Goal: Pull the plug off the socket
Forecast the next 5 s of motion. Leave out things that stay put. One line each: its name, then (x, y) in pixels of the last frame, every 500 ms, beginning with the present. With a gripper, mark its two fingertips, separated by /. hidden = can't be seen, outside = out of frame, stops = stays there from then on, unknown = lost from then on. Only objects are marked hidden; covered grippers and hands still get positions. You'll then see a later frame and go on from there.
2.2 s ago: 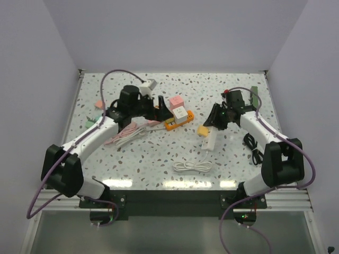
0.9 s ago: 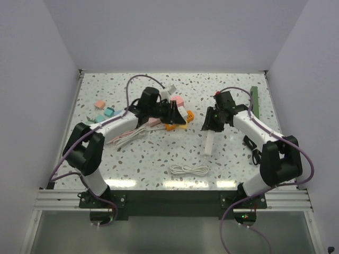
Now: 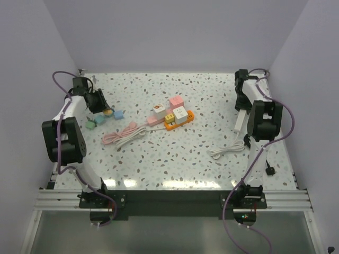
yellow plug: (108, 112) (111, 120) (115, 127) (115, 128) hidden (115, 128) (115, 128) (115, 128) hidden (115, 128) (115, 128)
orange power strip: (179, 121) (179, 121) (179, 121) (179, 121) (183, 129) (187, 138) (187, 142) (185, 141) stops
small yellow USB plug: (169, 118) (169, 118) (169, 118) (168, 119) (174, 125) (177, 135) (177, 138) (176, 134) (155, 115) (108, 118) (111, 119)
white cube adapter: (180, 114) (180, 114) (180, 114) (180, 115) (184, 122) (188, 132) (187, 135) (186, 134) stops
robot's left gripper: (104, 110)/(109, 108) (98, 111)/(113, 105) (133, 109)/(148, 108) (148, 118)/(163, 119) (161, 126)/(174, 132) (166, 130)/(175, 141) (176, 135)/(181, 142) (175, 132)/(178, 136) (147, 113)/(152, 115) (104, 119)/(109, 118) (118, 115)/(132, 115)
robot's right gripper: (242, 113)/(249, 114) (236, 97)/(253, 101) (189, 114)/(205, 113) (174, 119)/(185, 116) (181, 127)/(191, 123) (183, 136)/(193, 133) (183, 139)/(193, 135) (182, 139)/(192, 136) stops

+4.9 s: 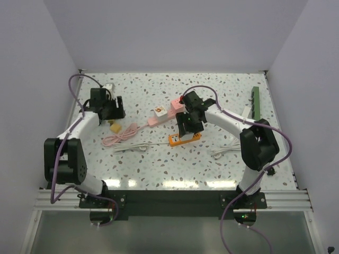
white power strip: (242, 120) (242, 120) hidden hidden hidden (242, 120) (242, 120) hidden (244, 119) (248, 121) (249, 121)
orange power strip: (185, 138) (185, 138) (185, 138) (185, 137) (187, 138) (189, 133) (193, 133) (200, 134) (226, 121) (236, 122) (238, 123)
white cube adapter: (186, 132) (186, 132) (186, 132) (186, 131) (186, 133) (184, 128) (185, 127) (164, 103) (107, 101) (101, 108) (98, 107)
robot's left gripper: (113, 116)/(125, 115) (150, 120)/(164, 125) (181, 112)/(195, 121) (180, 120)/(189, 135) (181, 133)/(186, 143) (180, 127)/(188, 133) (185, 126)/(194, 130) (160, 104)/(169, 105) (105, 100)/(115, 96) (96, 114)/(107, 109) (124, 101)/(140, 102)
robot's right gripper: (181, 136)/(192, 134) (178, 137)/(194, 135) (209, 117)/(226, 122) (210, 130)/(226, 137) (199, 129)/(212, 137) (197, 123)/(207, 134) (192, 121)/(196, 126) (202, 122)/(206, 126) (229, 113)/(234, 115) (234, 114)/(247, 118) (231, 101)/(248, 109)

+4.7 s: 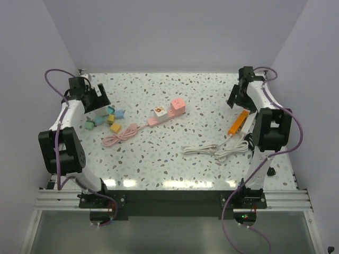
white cube adapter: (100, 110) (95, 104) (95, 104) (95, 104) (95, 104) (95, 104) (95, 104) (95, 104) (95, 104) (95, 104) hidden
pink power strip: (165, 117) (165, 117) (165, 117) (166, 118) (179, 120) (190, 118) (190, 119) (181, 117) (192, 124) (203, 130) (200, 129)
white cube adapter with picture: (160, 112) (160, 112) hidden hidden (177, 113) (182, 112) (182, 114) (171, 114) (182, 122) (193, 129) (190, 128)
pink cube adapter: (177, 105) (177, 105) (177, 105) (178, 106) (186, 104) (193, 100) (191, 100) (180, 96) (190, 103) (200, 111) (195, 110)
robot's left gripper: (95, 109)/(110, 103) (148, 108)/(163, 113) (156, 104)/(167, 116) (161, 111)/(167, 119) (170, 116)/(179, 119) (182, 112)/(190, 112) (181, 116)/(189, 114) (163, 111)/(168, 109) (114, 92)/(114, 92) (102, 108)/(103, 108) (111, 108)/(125, 102)
robot's right gripper: (233, 108)/(250, 113) (219, 114)/(236, 120) (215, 118)/(232, 125) (211, 121)/(227, 128) (197, 119)/(209, 128) (192, 111)/(203, 122) (190, 114)/(193, 116) (179, 109)/(183, 111) (206, 124)/(210, 126) (200, 122)/(204, 124) (197, 122)/(201, 124)

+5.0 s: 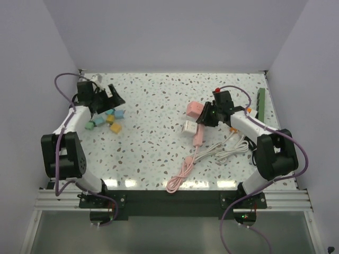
pink power strip: (200, 129) (198, 127) (197, 126) (196, 125) (202, 128) (203, 130) (199, 128) (192, 128) (187, 128) (184, 128) (182, 130)
white cube adapter with picture: (190, 128) (188, 126) (187, 125) (185, 124) (155, 109) (118, 106) (105, 111) hidden hidden (105, 112) (105, 112)
pink cube adapter: (195, 110) (192, 108) (192, 107) (191, 106) (198, 109) (199, 111) (193, 109) (185, 109) (179, 110) (176, 110) (175, 112)
robot's left gripper: (112, 108)/(125, 102) (174, 121)/(182, 122) (181, 120)/(191, 122) (186, 130)/(192, 131) (169, 120)/(175, 119) (106, 108)/(115, 102) (97, 114)/(111, 106) (144, 106)/(157, 103) (169, 109)/(181, 109) (172, 110)/(182, 109) (170, 113)/(180, 111)
robot's right gripper: (197, 122)/(201, 124) (194, 121)/(198, 122) (193, 120)/(197, 122) (192, 119)/(196, 120) (198, 123)/(203, 124) (202, 124)/(206, 125) (196, 123)/(200, 124) (188, 122)/(192, 123) (180, 122)/(184, 123) (179, 122)/(182, 122) (180, 124)/(184, 125)

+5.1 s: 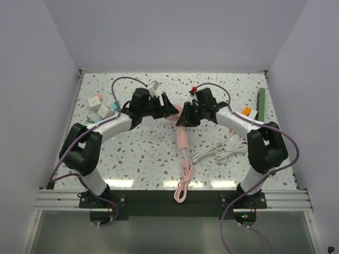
pink power strip: (182, 130) (196, 134) (191, 133) (186, 132) (185, 132) (186, 132) (191, 129) (194, 128) (190, 128) (187, 128) (185, 128)
pink cube adapter: (174, 112) (189, 118) (183, 117) (178, 115) (177, 114) (177, 114) (185, 111) (187, 110) (183, 110) (179, 110) (177, 109)
robot's left gripper: (169, 114)/(178, 111) (155, 93)/(156, 93) (168, 110)/(179, 107) (169, 110)/(182, 107) (172, 115)/(185, 113) (175, 115)/(185, 113) (166, 112)/(175, 109) (160, 102)/(169, 99) (171, 111)/(184, 107) (171, 112)/(184, 109) (174, 110)/(183, 108)
robot's right gripper: (179, 125)/(183, 126) (193, 129)/(197, 131) (185, 127)/(189, 128) (182, 127)/(186, 127) (181, 126)/(185, 126) (182, 125)/(187, 126) (180, 123)/(184, 124) (193, 123)/(197, 124) (186, 122)/(190, 123) (181, 122)/(186, 123) (181, 122)/(185, 123)

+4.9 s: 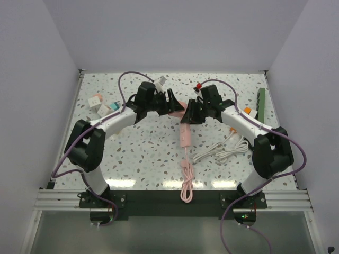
white power strip: (249, 121) (249, 121) (249, 121) (249, 121) (249, 121) (249, 121) (249, 121) (253, 123) stops
orange power strip: (241, 120) (241, 120) (241, 120) (241, 120) (241, 120) (243, 117) (249, 108) (254, 108) (259, 110) stops
pink power strip: (185, 128) (183, 129) (181, 129) (179, 129) (184, 130) (201, 126) (227, 115) (234, 115) stops
white cube adapter with picture: (105, 112) (105, 112) hidden (105, 112) hidden hidden (104, 114) (98, 115) stops
pink cube adapter: (177, 109) (175, 110) (173, 110) (171, 110) (163, 105) (145, 98) (115, 105) (109, 109) (110, 112) stops
green power strip: (261, 107) (261, 107) (261, 107) (261, 107) (261, 107) (261, 107) hidden hidden (273, 112) stops
robot's left gripper: (175, 111)/(184, 109) (172, 112)/(179, 110) (168, 114)/(177, 110) (168, 115)/(177, 113) (164, 104)/(172, 101) (131, 101)/(140, 97) (111, 108)/(121, 104) (105, 108)/(115, 104) (100, 95)/(116, 89) (117, 88)/(131, 87) (118, 75)/(131, 75)
robot's right gripper: (181, 122)/(185, 123) (180, 122)/(184, 123) (178, 124)/(182, 125) (178, 124)/(182, 125) (187, 125)/(191, 126) (197, 124)/(201, 126) (226, 112)/(230, 115) (234, 111)/(245, 116) (230, 95)/(245, 104) (217, 102)/(232, 108) (218, 99)/(233, 104)

